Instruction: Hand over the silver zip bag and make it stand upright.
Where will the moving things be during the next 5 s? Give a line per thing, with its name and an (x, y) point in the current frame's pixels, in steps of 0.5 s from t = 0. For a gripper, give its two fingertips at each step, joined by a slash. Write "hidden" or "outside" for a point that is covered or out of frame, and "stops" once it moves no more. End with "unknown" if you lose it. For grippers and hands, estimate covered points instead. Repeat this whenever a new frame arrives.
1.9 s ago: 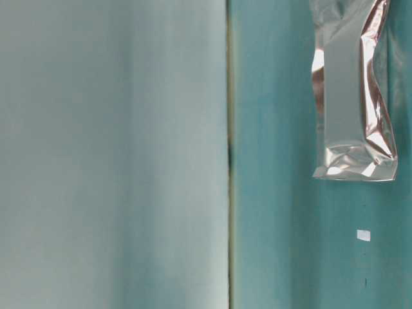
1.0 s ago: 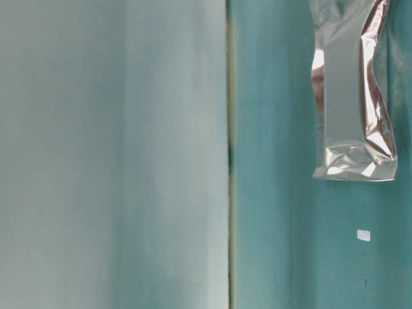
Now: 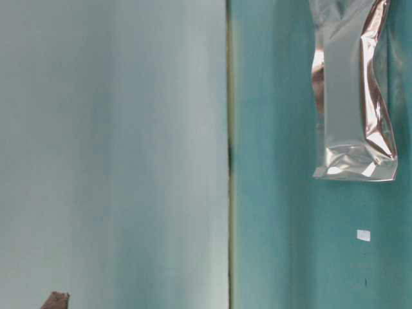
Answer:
silver zip bag: (353, 84) (353, 84) (353, 84) (353, 84) (347, 81) (337, 78) (299, 72) (263, 77) (238, 92) (240, 112) (251, 119)
left gripper: outside outside (325, 15)/(354, 26) (337, 14)/(357, 24) (357, 12)/(365, 16) (329, 8)/(333, 10) (247, 17)/(249, 18) (196, 42)/(196, 43) (174, 73)/(174, 74) (178, 102)/(178, 103) (191, 112)/(191, 113)
right gripper: (55, 293)/(68, 295) (63, 294)/(75, 297) (65, 294)/(78, 297) (71, 295)/(82, 298) (73, 295)/(84, 299) (77, 294)/(88, 298) (80, 291)/(91, 295) (88, 288)/(98, 292) (101, 285)/(110, 289) (122, 290)/(131, 294) (153, 286)/(162, 294)

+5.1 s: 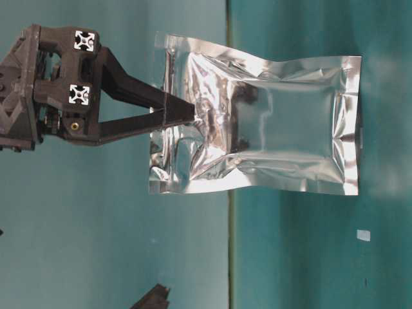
silver zip bag: (253, 120) (250, 127) (247, 134) (255, 133) stops
left gripper: (194, 113)/(194, 114) (191, 120)/(191, 121) (189, 127)/(189, 129) (200, 123)/(200, 124) (196, 126)/(196, 127) (196, 126)/(196, 127) (197, 126)/(197, 127) (197, 126)/(197, 127) (197, 124)/(197, 126) (198, 124)/(197, 125) (192, 129)/(193, 130)
right gripper: (160, 285)/(169, 294) (171, 282)/(180, 293) (182, 278)/(191, 291) (215, 270)/(229, 281) (231, 246)/(244, 251) (246, 206)/(256, 204) (270, 204)/(284, 203) (296, 160)/(315, 149) (309, 129)/(318, 126) (311, 124)/(315, 123) (311, 126)/(314, 124)

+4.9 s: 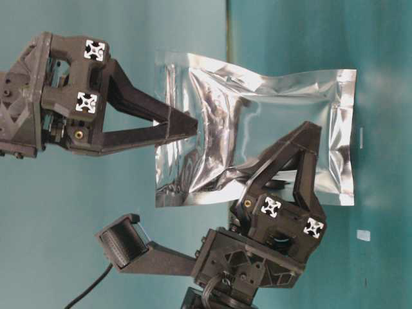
left gripper: (198, 127)/(196, 129) (171, 136)/(180, 134) (137, 138)/(154, 134) (119, 91)/(116, 90) (96, 67)/(102, 63) (100, 36)/(103, 49) (111, 30)/(111, 47) (124, 29)/(122, 47) (128, 29)/(125, 47) stops
right gripper: (311, 125)/(314, 124) (311, 129)/(314, 128) (311, 132)/(314, 130) (319, 130)/(322, 128) stops

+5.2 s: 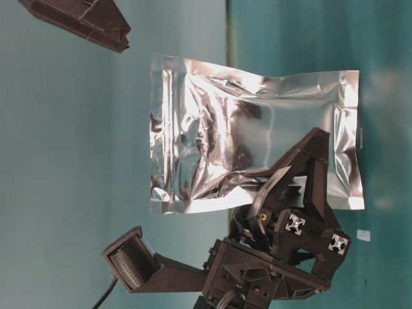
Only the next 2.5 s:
left gripper: (128, 30)/(125, 48) (130, 28)/(127, 48) (132, 27)/(128, 47) (139, 23)/(134, 43) (147, 18)/(140, 39) (148, 17)/(141, 39)

